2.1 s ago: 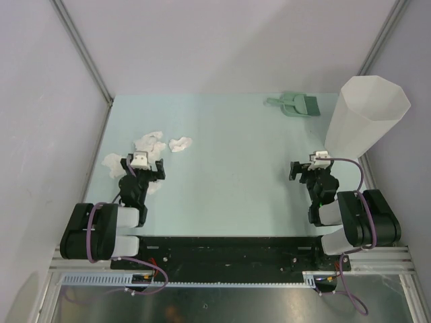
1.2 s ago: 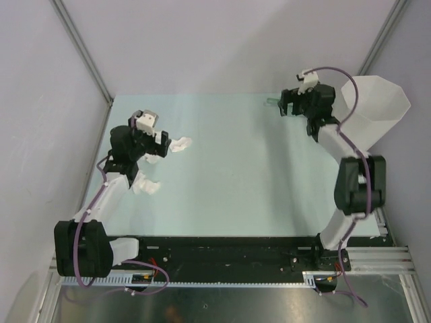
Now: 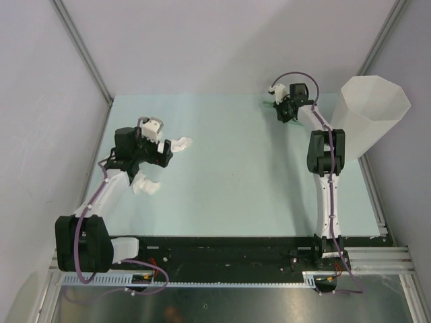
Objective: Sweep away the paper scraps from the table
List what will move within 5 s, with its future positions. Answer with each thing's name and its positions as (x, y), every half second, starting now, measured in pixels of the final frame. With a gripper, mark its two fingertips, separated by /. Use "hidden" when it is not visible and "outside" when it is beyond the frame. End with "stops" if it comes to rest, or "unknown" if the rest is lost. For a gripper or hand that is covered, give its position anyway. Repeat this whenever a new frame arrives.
green dustpan: (290, 109) (255, 149) (235, 167) (232, 170) stops
green hand brush: hidden (304, 127) (303, 128) (302, 129) (302, 129) (284, 131) (258, 134) (238, 136) (205, 142) (193, 147) (192, 150)
robot's left gripper: (152, 145)/(172, 154) (155, 149)/(174, 159) (155, 150)/(173, 161) (155, 150)/(173, 161) (155, 150)/(173, 162) (156, 152)/(174, 163) (158, 153)/(175, 165) (192, 138)/(203, 160) (188, 127)/(186, 152) (197, 148)/(188, 169) (189, 155)/(189, 156)
robot's right gripper: (279, 119)/(279, 119) (250, 164)/(250, 163) (236, 187)/(239, 167) (267, 110)/(288, 110) (280, 126)/(298, 134) (290, 137)/(296, 141) (260, 151)/(263, 151) (247, 146)/(250, 146) (215, 157)/(217, 157) (203, 162)/(205, 162) (200, 162)/(203, 162)

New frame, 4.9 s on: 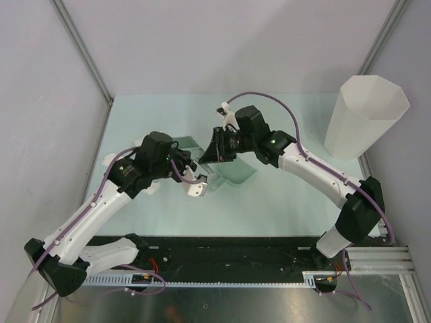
green dustpan: (232, 170) (232, 170) (232, 170) (232, 170) (232, 170) (232, 170) (228, 163) (191, 128) (103, 97) (110, 101) (111, 101)
green hand brush: (191, 150) (202, 151) (206, 190) (207, 196) (250, 153) (278, 149) (279, 146) (247, 133) (145, 139) (124, 165) (144, 156)
white paper scrap: (115, 164) (115, 164) (115, 164) (115, 164) (115, 164) (115, 164) (115, 164) (115, 164) (116, 164) (124, 160) (135, 150)
large white paper scrap: (150, 148) hidden hidden hidden hidden (150, 148) (150, 148) hidden (150, 148) (151, 148) (159, 146)
robot's left gripper: (190, 155)/(189, 156) (197, 154)/(197, 154) (208, 188)/(208, 189) (209, 189)/(209, 192) (208, 158)/(222, 177) (215, 174)/(227, 192) (213, 190)/(215, 192) (168, 149)/(173, 152) (93, 136)/(101, 137) (98, 139)/(105, 141) (98, 139)/(105, 141)
robot's right gripper: (200, 162)/(203, 162) (225, 140)/(241, 134) (223, 173)/(228, 155) (220, 177)/(220, 176) (278, 134)/(279, 134) (290, 138)/(291, 138) (289, 138)/(290, 138) (264, 117)/(264, 117) (151, 130)/(151, 130) (136, 160)/(137, 160) (180, 147)/(181, 147)

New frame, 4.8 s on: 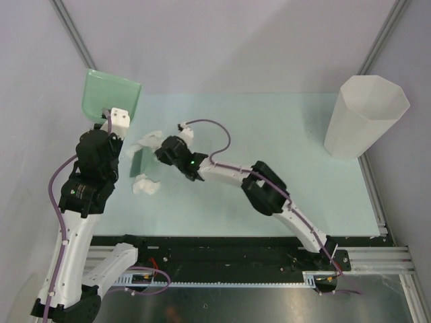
green dustpan: (110, 101) (111, 102) (112, 102) (114, 103) (115, 105) (115, 106) (115, 106) (125, 116) (141, 134) (148, 145) (163, 141)
green hand brush: (144, 161) (144, 145) (145, 129) (146, 136) (148, 145) (147, 160) (168, 165) (193, 134) (180, 120) (198, 137) (211, 137)
white paper scrap: (135, 150) hidden hidden hidden hidden (198, 158) hidden (198, 159) stops
large white paper scrap: (154, 145) (172, 146) (190, 147) (197, 145) (204, 143) (209, 141) (210, 144) (211, 147) (211, 148) (213, 149) (224, 155)
small white paper scrap: (153, 136) (154, 135) (155, 133) (164, 132) (175, 131) (182, 130) (182, 130) (182, 130) (182, 130) hidden hidden
white paper scrap: (180, 144) hidden hidden (215, 133) (221, 133) (224, 133) (223, 133) (222, 132) (222, 132) (223, 132) (235, 131)
white paper scrap: (146, 184) (146, 184) (146, 184) (146, 184) (146, 184) (147, 185) (167, 183) (194, 181) stops
robot's left gripper: (98, 139)/(105, 141) (99, 139)/(106, 141) (100, 140)/(107, 142) (102, 141)/(109, 142) (104, 142)/(111, 144) (102, 143)/(109, 144) (103, 144)/(110, 146) (107, 145)/(114, 147) (122, 165)/(127, 167) (129, 174)/(135, 176) (142, 168)/(147, 171)
robot's right gripper: (159, 152)/(160, 152) (204, 141)/(205, 141) (164, 121)/(164, 121) (184, 130)/(185, 131) (209, 124)/(210, 125) (142, 148)/(143, 148) (183, 154)/(184, 154) (207, 133)/(208, 133) (193, 107)/(193, 108) (217, 130)/(218, 131) (227, 128)/(228, 129)

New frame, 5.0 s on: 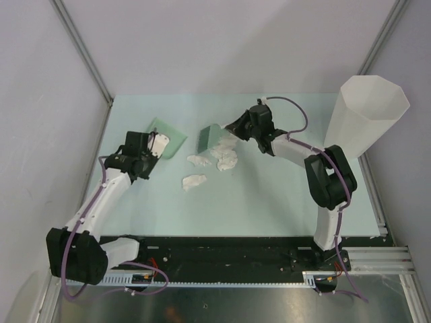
green dustpan: (163, 141) (140, 127) (152, 132) (199, 170) (230, 181) (239, 184) stops
green hand brush: (211, 137) (177, 171) (209, 156) (243, 135) (262, 141) (246, 168) (218, 186) (205, 169) (213, 177) (220, 184) (223, 187)
white paper scrap: (194, 181) (194, 181) (216, 164) (216, 164) hidden hidden hidden (216, 164) stops
robot's left gripper: (142, 168)/(146, 171) (126, 158)/(131, 160) (135, 162)/(141, 164) (173, 191)/(177, 195) (208, 196)/(217, 209) (214, 166)/(220, 192) (211, 179)/(215, 199) (207, 171)/(208, 172) (207, 169)/(207, 171) (199, 152)/(206, 175) (205, 175)/(207, 184)
robot's right gripper: (227, 128)/(228, 129) (187, 153)/(188, 153) (216, 139)/(217, 139) (253, 119)/(254, 119) (284, 124)/(285, 124) (247, 158)/(248, 157) (218, 173)/(218, 172) (235, 159)/(243, 141) (212, 163)/(212, 160) (226, 176)/(226, 175) (226, 183)/(226, 182)

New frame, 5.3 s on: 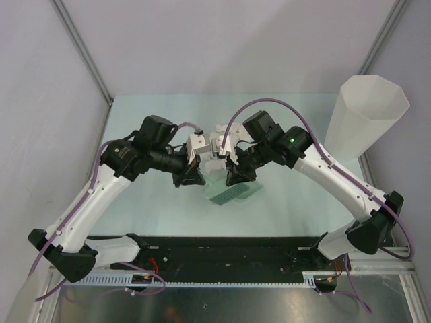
green dustpan: (239, 184) (239, 184) (239, 184) (239, 184) (239, 184) (239, 184) (240, 185) (236, 179) (231, 184) (233, 197) (232, 195)
green hand brush: (224, 188) (225, 189) (221, 187) (200, 171) (172, 148) (172, 144) (173, 144) (175, 145) (186, 152) (196, 153) (200, 154)
robot's left gripper: (205, 181)/(205, 182) (205, 175)/(207, 182) (206, 180)/(206, 181) (185, 157)/(185, 157) (159, 146)/(160, 146) (161, 144)/(161, 144) (162, 144)/(162, 144) (162, 143)/(163, 144) (170, 146)/(170, 147) (191, 144)/(192, 145) (203, 152)/(203, 152)
robot's right gripper: (227, 183)/(226, 182) (227, 185)/(227, 184) (227, 186)/(226, 185) (231, 149)/(252, 138) (212, 172)/(233, 184) (213, 190)/(227, 208) (212, 193)/(224, 208) (229, 200)/(231, 202) (238, 212)/(243, 211) (254, 216)/(258, 213) (249, 211)/(253, 208)

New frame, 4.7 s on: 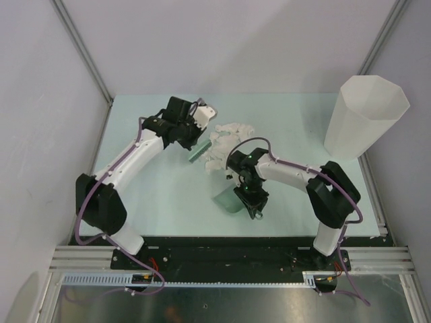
green dustpan: (234, 198) (230, 192) (226, 187) (235, 158) (302, 100) (352, 75) (373, 72) (394, 69) (393, 66) (318, 54) (267, 117)
green hand brush: (198, 149) (202, 160) (203, 163) (191, 149) (187, 147) (188, 148) (189, 149) (190, 151) (191, 151) (190, 151) (186, 155)
white paper scrap: (210, 156) hidden hidden (207, 172) stops
white paper scrap: (216, 164) (222, 171) (227, 176) (237, 146) (300, 93) hidden hidden hidden hidden hidden hidden
robot's left gripper: (196, 142)/(196, 143) (207, 162)/(208, 162) (195, 153)/(195, 153) (182, 141)/(182, 141) (178, 139)/(178, 139) (179, 140)/(179, 141) (179, 143)/(180, 143) (180, 143)/(180, 143) (180, 143)/(181, 143) (180, 143)/(181, 144) (180, 149)/(180, 149)
robot's right gripper: (254, 217)/(258, 214) (247, 206)/(251, 204) (247, 204)/(250, 202) (252, 189)/(256, 186) (306, 121)/(311, 120) (379, 106)/(387, 106) (411, 96)/(417, 92) (419, 99)/(423, 94) (423, 91)/(427, 85) (353, 72)/(360, 68) (254, 148)/(258, 145)

